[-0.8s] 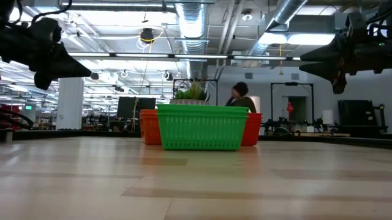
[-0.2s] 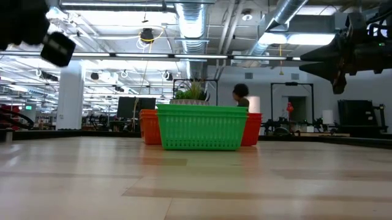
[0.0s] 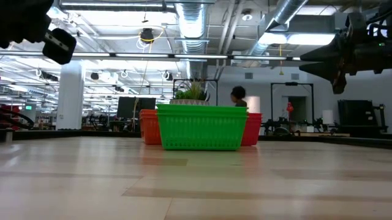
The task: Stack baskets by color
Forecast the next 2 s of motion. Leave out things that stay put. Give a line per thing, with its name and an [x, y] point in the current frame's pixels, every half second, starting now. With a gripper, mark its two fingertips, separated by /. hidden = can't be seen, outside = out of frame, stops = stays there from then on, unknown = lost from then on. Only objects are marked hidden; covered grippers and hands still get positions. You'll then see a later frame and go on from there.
robot's left gripper: outside [72, 26]/[72, 26] stops

